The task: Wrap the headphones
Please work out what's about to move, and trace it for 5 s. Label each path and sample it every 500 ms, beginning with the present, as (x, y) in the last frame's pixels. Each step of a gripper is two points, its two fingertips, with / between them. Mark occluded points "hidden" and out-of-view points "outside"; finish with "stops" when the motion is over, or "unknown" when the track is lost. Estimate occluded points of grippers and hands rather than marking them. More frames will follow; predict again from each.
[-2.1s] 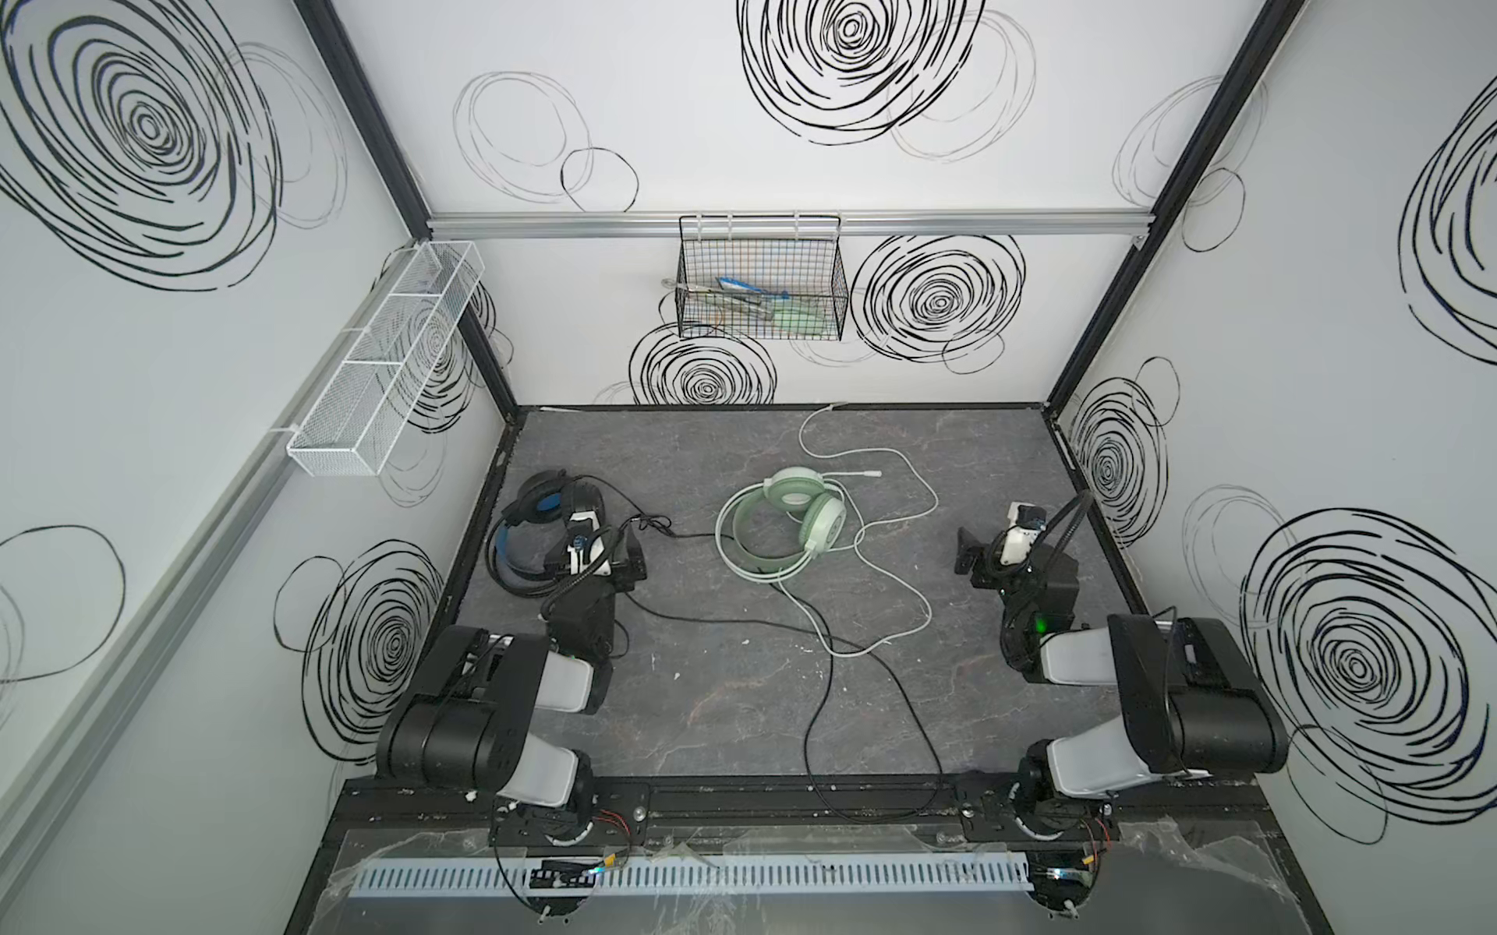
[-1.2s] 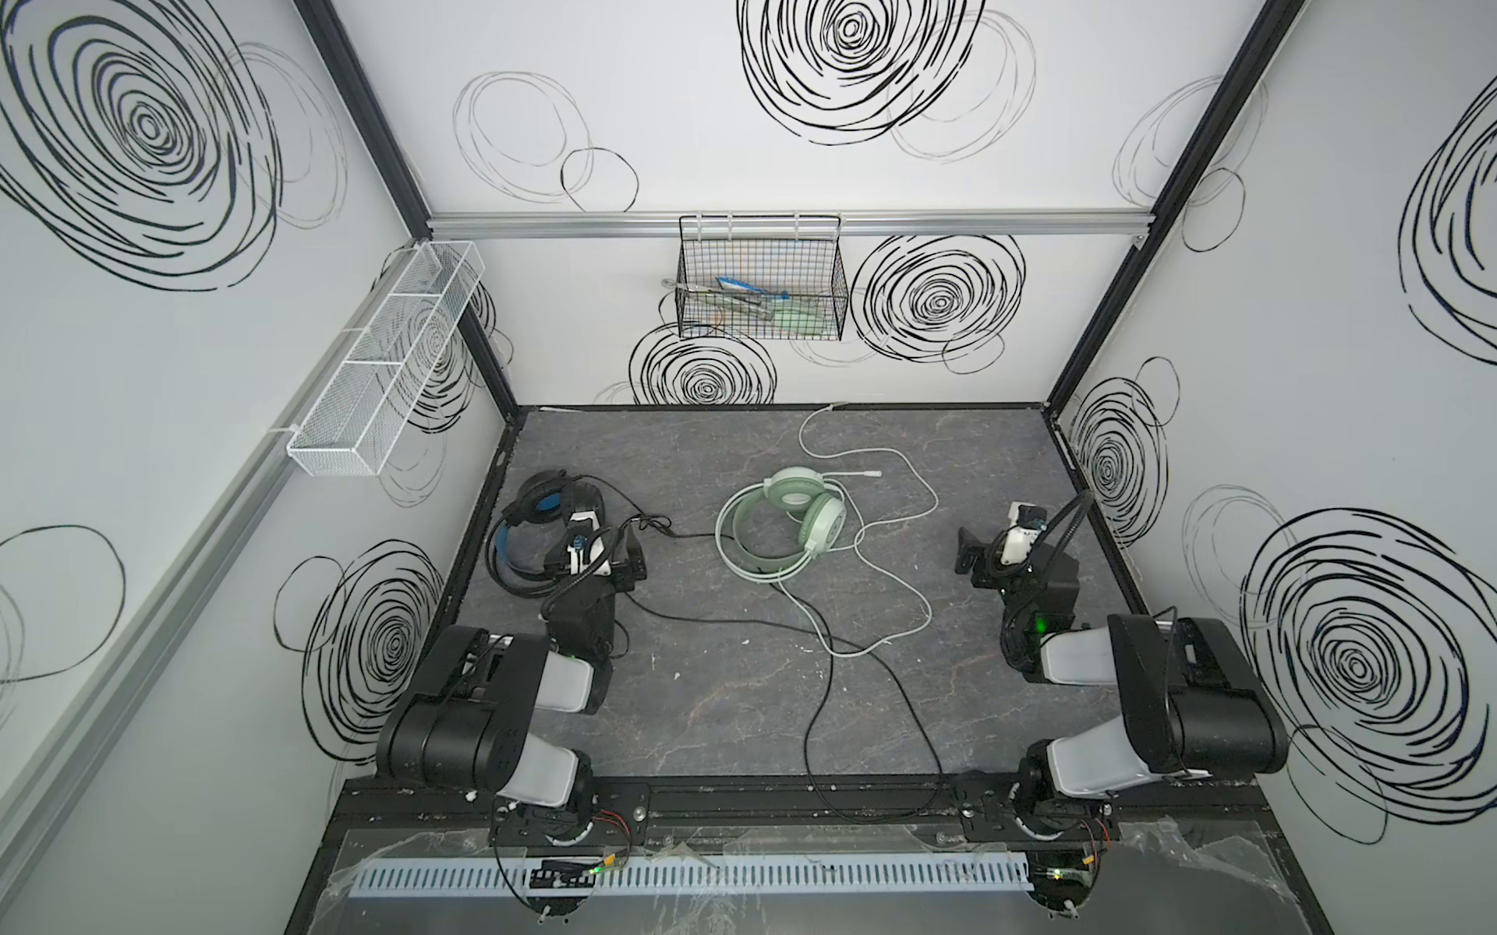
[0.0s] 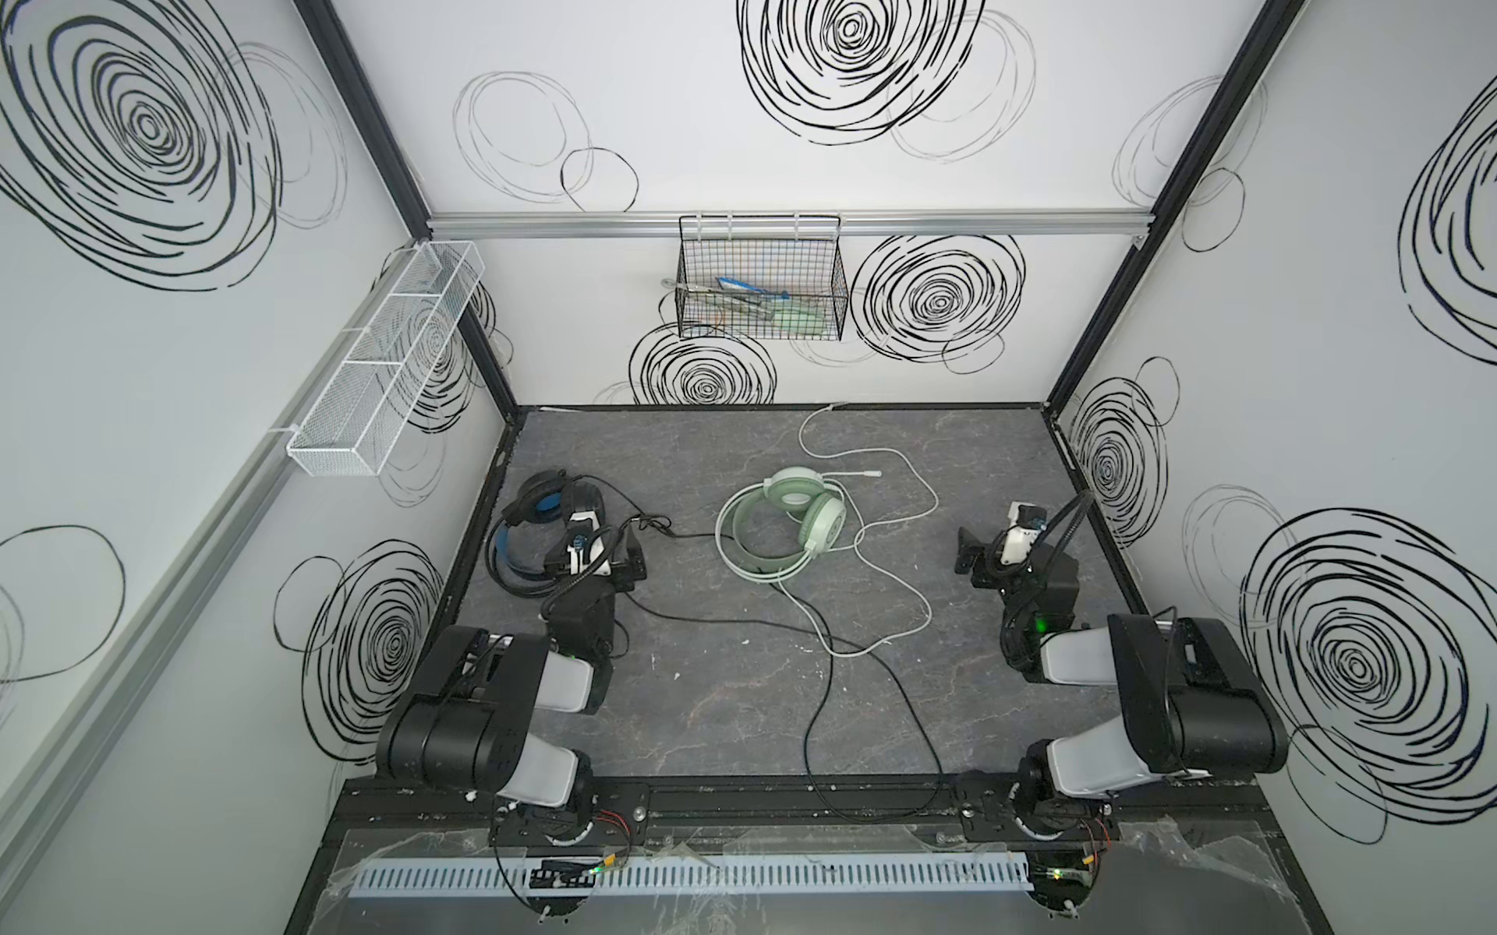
robot's right gripper: (964, 529)/(1017, 532) (964, 529)/(1017, 532) (964, 529)/(1017, 532) (964, 529)/(1017, 532) (964, 529)/(1017, 532) (964, 529)/(1017, 532) (964, 529)/(1017, 532) (964, 529)/(1017, 532) (964, 529)/(1017, 532) (966, 528)/(1020, 532) (978, 495)/(1034, 506)

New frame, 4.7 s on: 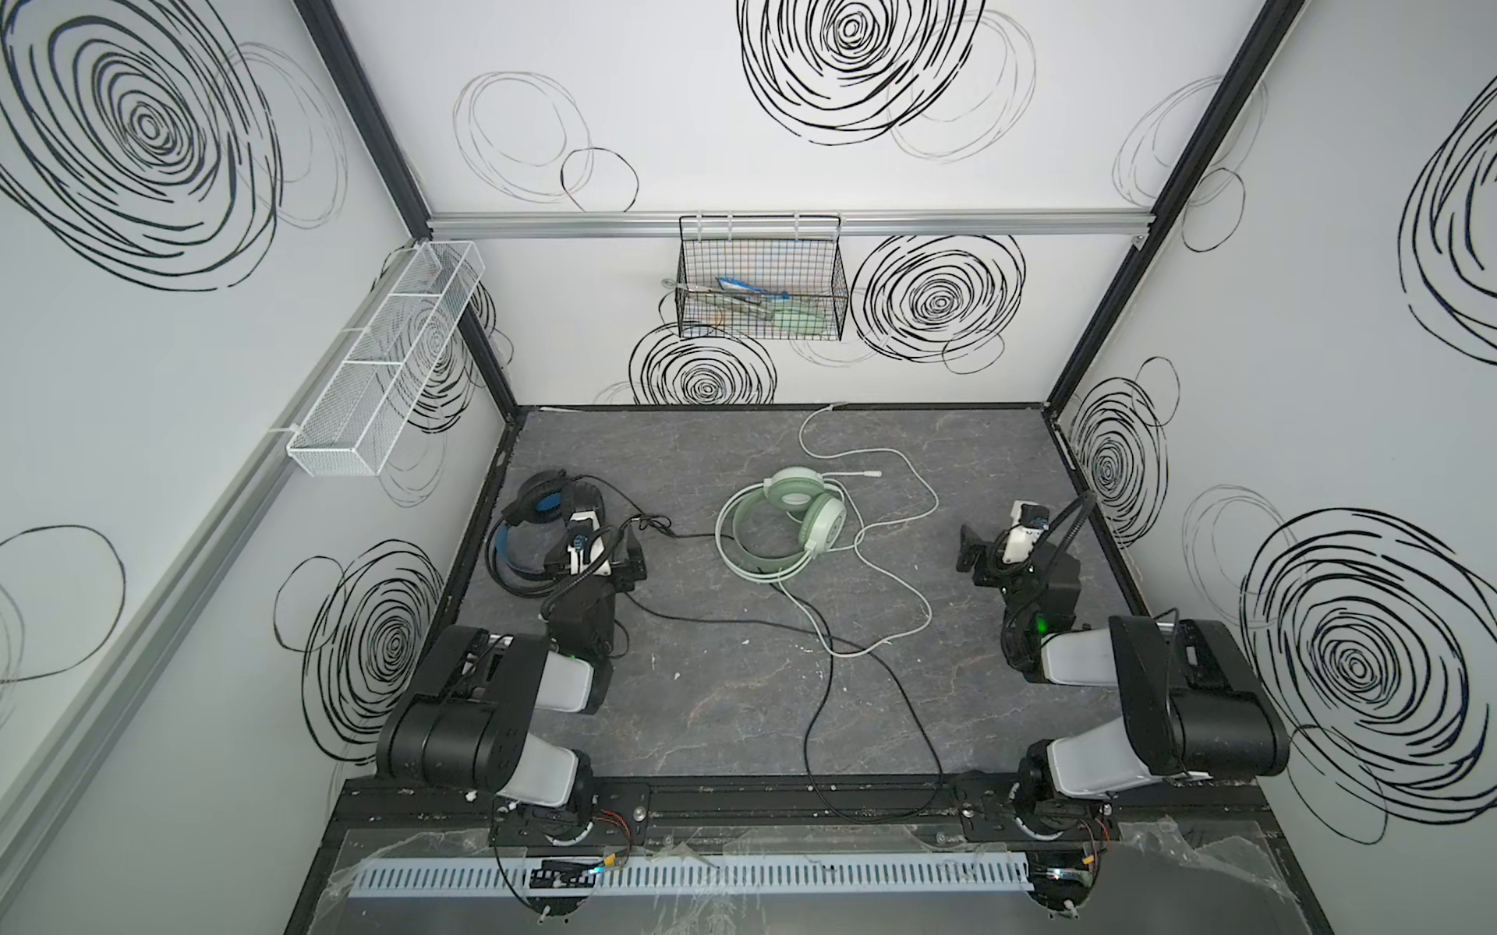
mint green headphones with cable: (786, 521) (786, 521) (786, 521) (786, 521) (786, 521) (793, 531) (788, 496) (776, 483) (764, 471) (754, 459) (761, 451)
robot's left gripper: (572, 533)/(629, 527) (564, 468)/(622, 453) (688, 525)/(736, 507) (707, 552)/(750, 531) (723, 553)/(751, 541) (723, 548)/(728, 547) (710, 497)/(713, 496) (639, 435)/(642, 435) (638, 442)/(641, 442) (663, 434)/(666, 434) (668, 413)/(671, 413)
robot's right gripper: (966, 527)/(1020, 530) (997, 420)/(1053, 440) (884, 441)/(937, 450) (850, 454)/(904, 455) (845, 438)/(899, 435) (862, 422)/(921, 419) (857, 457)/(911, 437) (863, 487)/(906, 445) (861, 538)/(899, 504) (832, 541)/(862, 500) (822, 545)/(849, 503)

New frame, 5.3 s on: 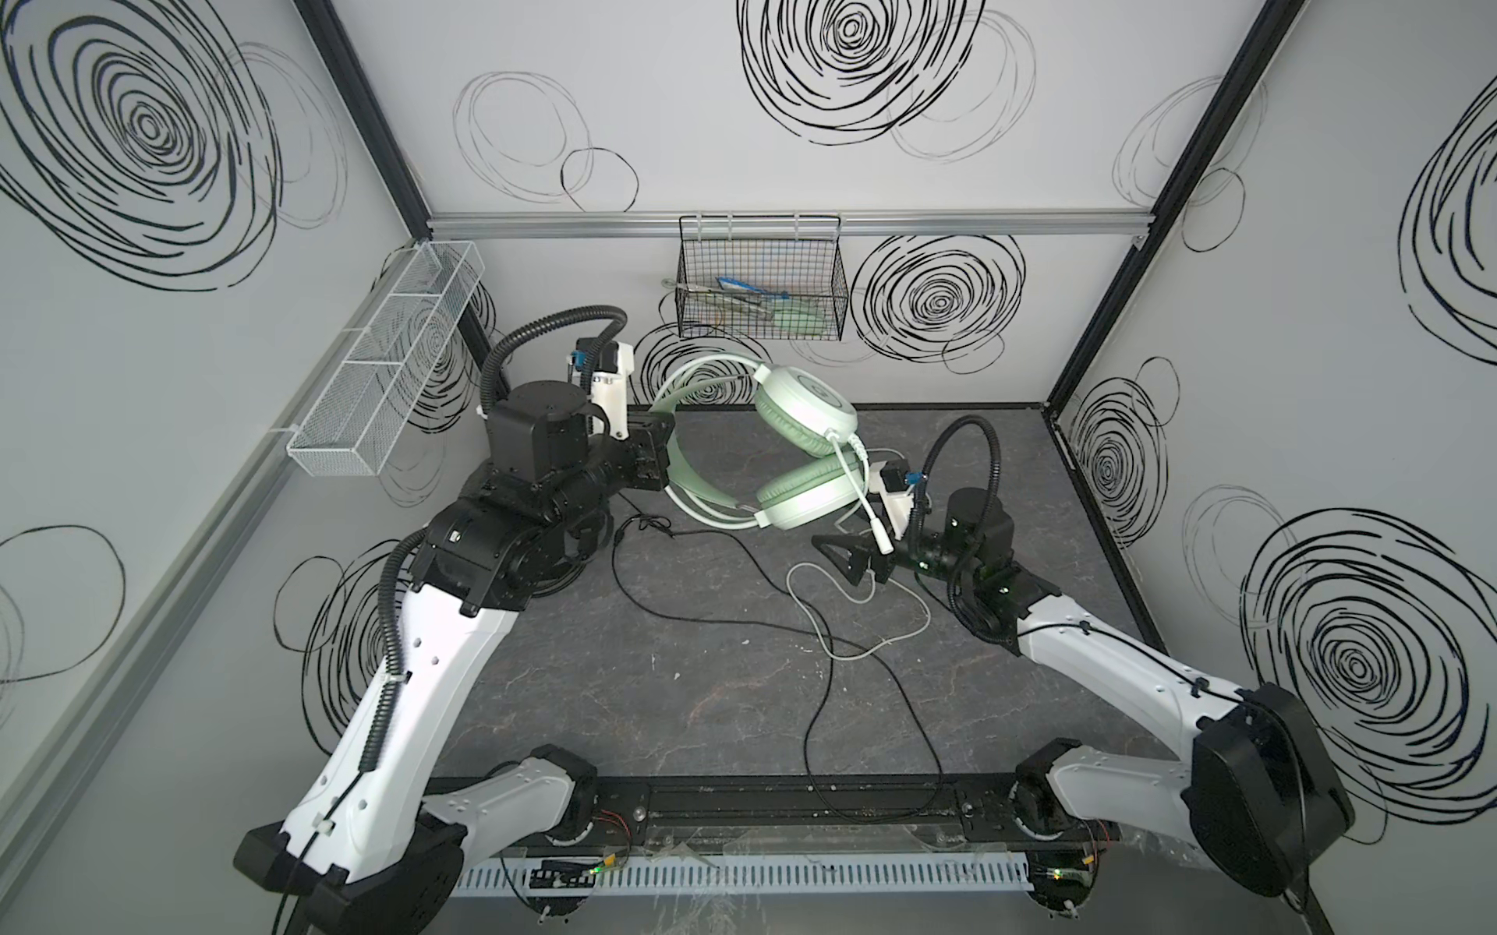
mint green headphones with cable: (765, 446) (763, 409) (753, 387) (742, 364) (734, 349) (731, 367) (713, 411) (743, 513) (786, 569) (828, 616) (884, 671)
robot's left gripper: (671, 419)/(674, 419) (662, 388)/(665, 388) (654, 348)/(656, 348) (643, 341)/(645, 340) (644, 350)/(646, 349) (643, 348)/(644, 348) (626, 426)/(628, 425) (658, 499)/(660, 499) (712, 535)/(714, 536) (752, 539)/(754, 540) (833, 584)/(834, 586)
robot's right gripper: (813, 539)/(842, 502) (813, 537)/(841, 505) (816, 542)/(840, 515) (825, 530)/(842, 513) (824, 523)/(847, 503) (852, 509)/(853, 508) (978, 468)/(979, 468) (1041, 368)/(1043, 367) (893, 395)/(894, 394) (844, 371)/(845, 370) (819, 369)/(820, 367)

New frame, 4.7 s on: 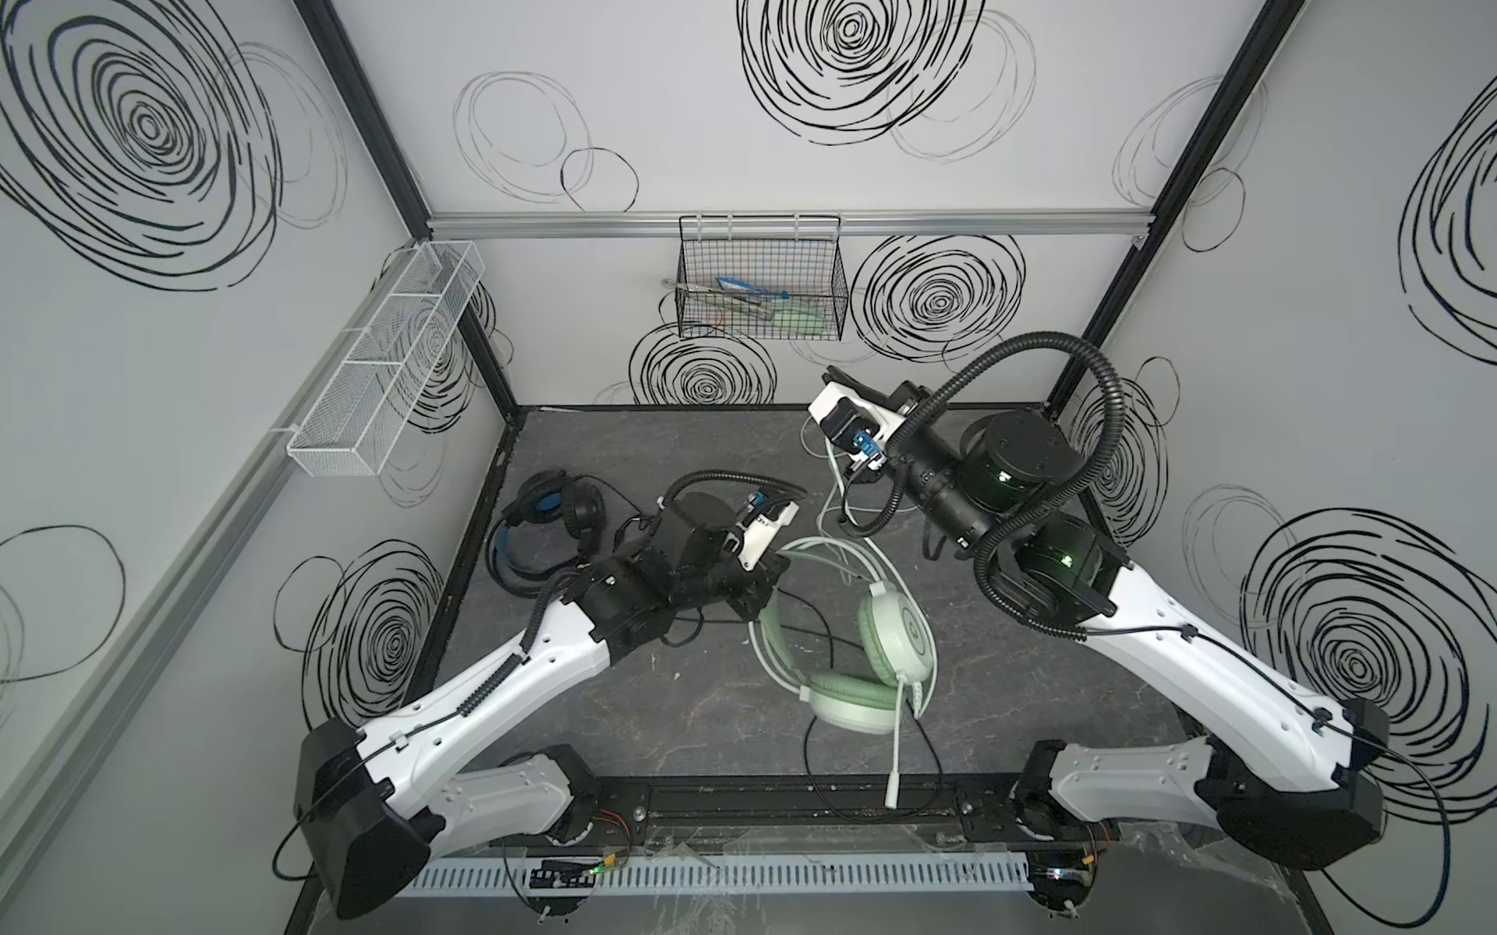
mint green headphones with cable: (849, 640) (907, 692) (919, 695) (924, 685) (913, 645) (902, 602) (899, 582) (896, 563) (864, 552) (823, 535) (784, 517)
robot's left gripper: (788, 562)/(790, 564) (851, 573)/(853, 575) (859, 542)/(860, 545) (874, 520)/(875, 523) (849, 484)/(850, 486) (836, 452)/(838, 454) (835, 446)/(837, 448) (833, 446)/(835, 447) (792, 496)/(794, 498) (733, 480)/(735, 481) (692, 486)/(694, 486)
robot's right gripper: (829, 373)/(830, 372) (824, 352)/(825, 351) (831, 344)/(837, 339) (827, 351)/(853, 329) (830, 380)/(867, 353) (831, 416)/(875, 378) (815, 451)/(849, 406) (837, 446)/(841, 441) (916, 358)/(916, 358) (876, 343)/(877, 342) (861, 343)/(862, 343)

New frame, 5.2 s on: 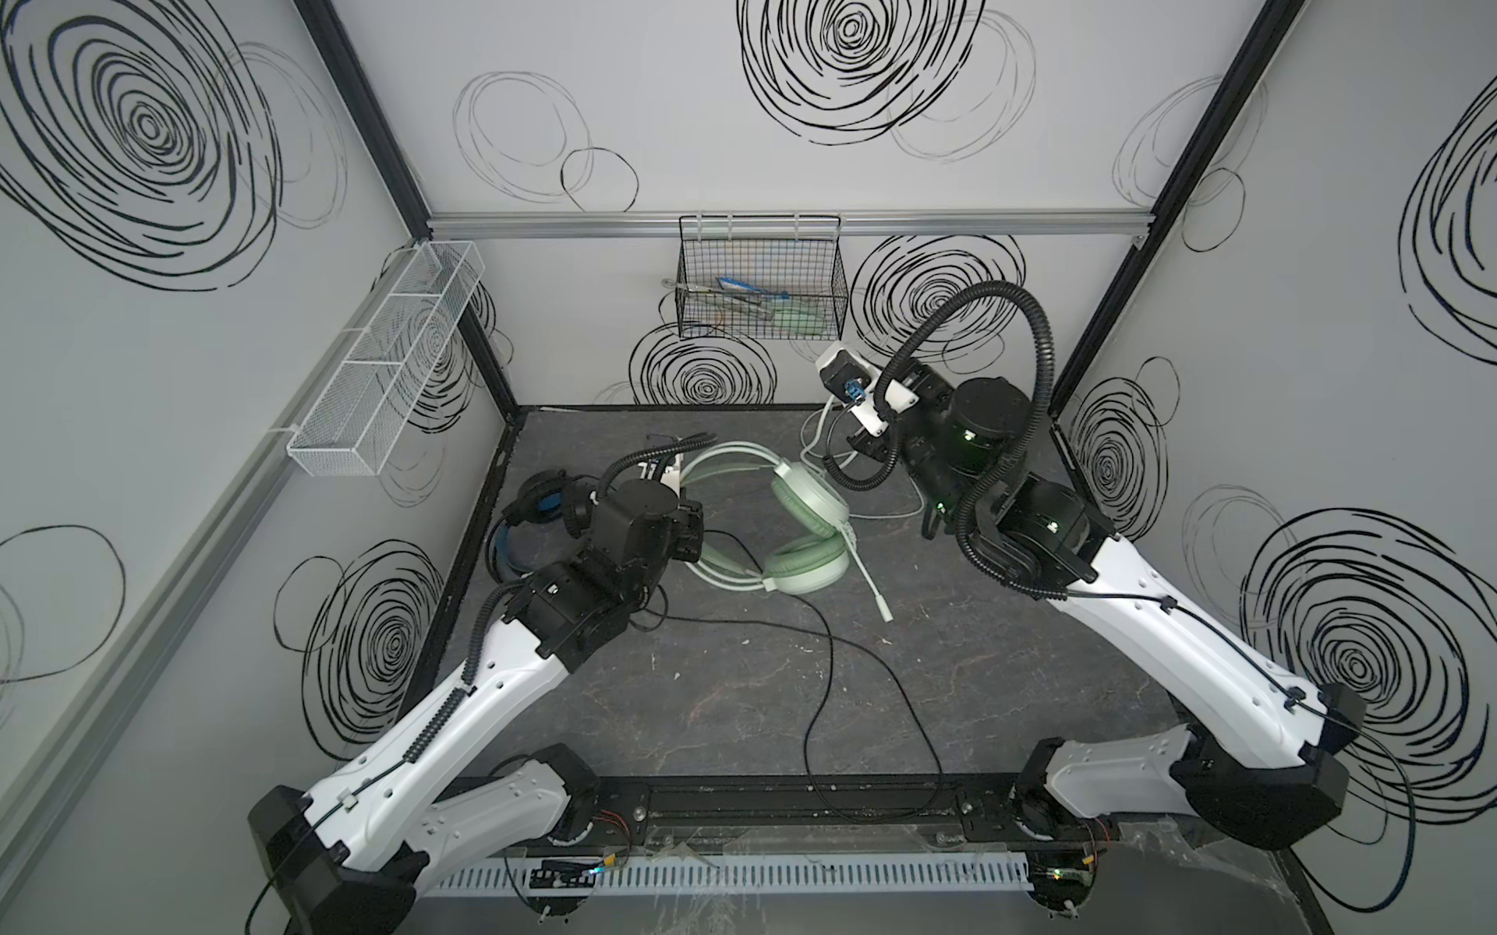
mint green headphones with cable: (770, 519) (795, 568) (815, 622) (831, 633) (826, 612) (794, 567) (751, 516) (736, 488) (763, 492) (798, 502) (811, 551)
robot's left gripper: (679, 490)/(682, 490) (713, 515)/(715, 516) (733, 551)/(735, 552) (768, 566)/(770, 567) (758, 556)/(760, 557) (717, 544)/(719, 544) (674, 509)/(676, 509) (643, 497)/(645, 497) (643, 490)/(645, 489) (716, 469)/(718, 469) (736, 498)/(738, 499)
robot's right gripper: (861, 356)/(861, 355) (928, 340)/(929, 339) (939, 317)/(939, 317) (910, 339)/(910, 339) (857, 365)/(857, 365) (845, 380)/(846, 380) (855, 398)/(856, 398) (871, 404)/(871, 404) (919, 391)/(920, 391) (978, 377)/(979, 377) (967, 356)/(968, 355)

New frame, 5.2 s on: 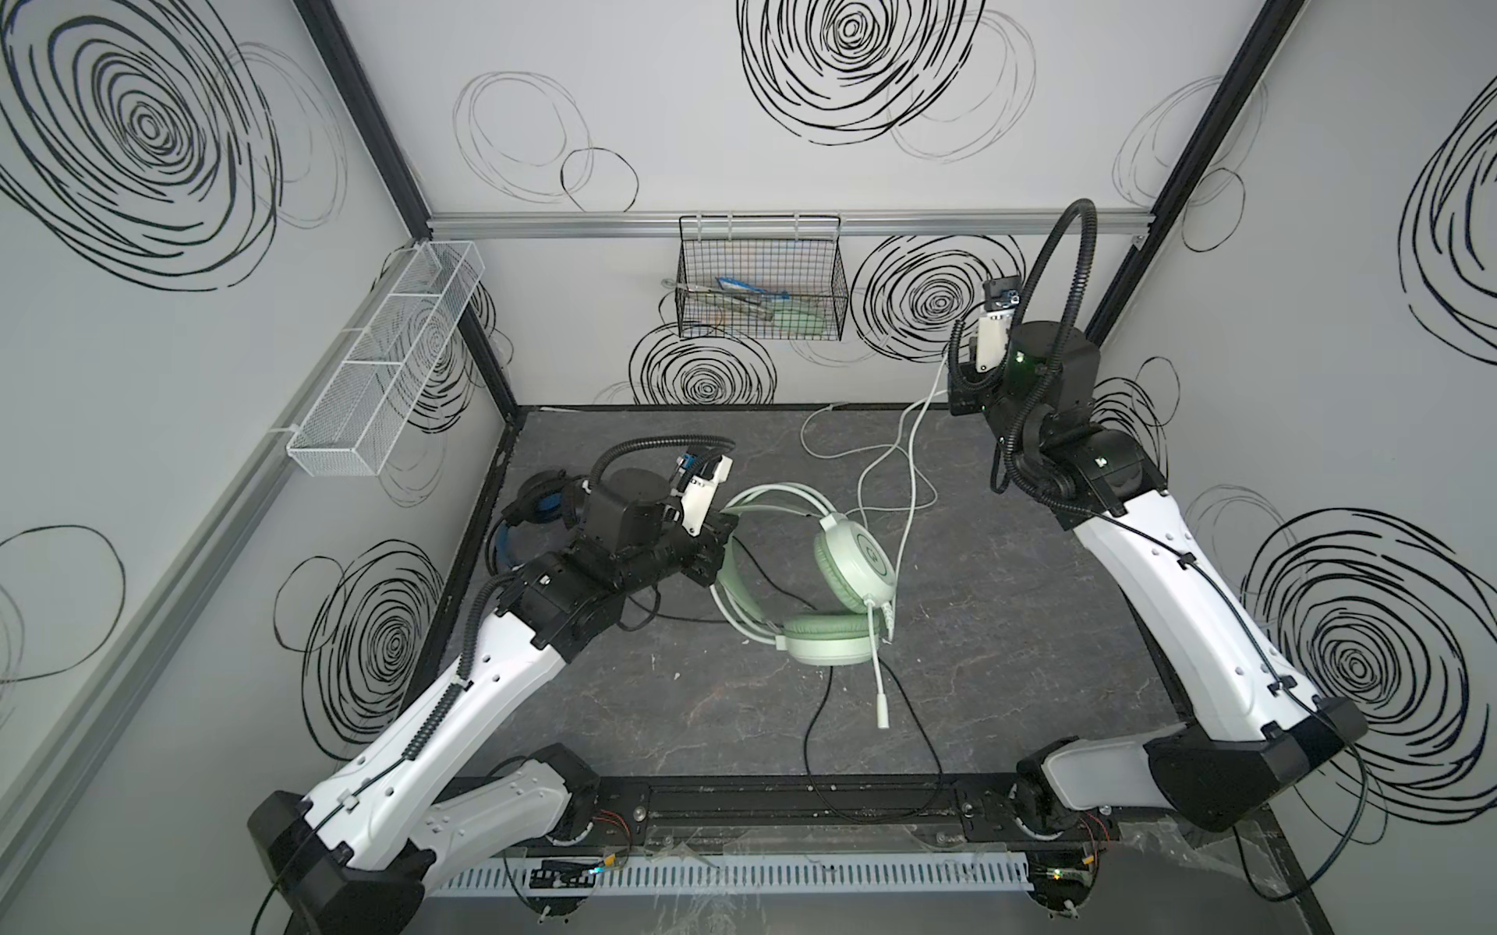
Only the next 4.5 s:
mint green headphones with cable: (809, 580) (821, 619) (836, 631) (851, 643) (864, 646) (866, 610) (856, 545) (843, 496) (839, 473) (836, 449)
robot's left gripper: (735, 519)/(737, 520) (753, 544)/(755, 546) (796, 562)/(798, 563) (797, 562)/(798, 564) (796, 568)/(798, 570) (800, 545)/(801, 546) (768, 525)/(770, 525) (790, 495)/(791, 494) (773, 476)/(774, 475) (758, 439)/(760, 439)
robot's right gripper: (976, 342)/(977, 342) (982, 310)/(982, 310) (925, 350)/(926, 349) (925, 382)/(926, 381) (902, 373)/(902, 373) (879, 376)/(879, 375) (857, 405)/(858, 405) (833, 466)/(833, 465) (831, 500)/(869, 471) (856, 539)/(894, 494)

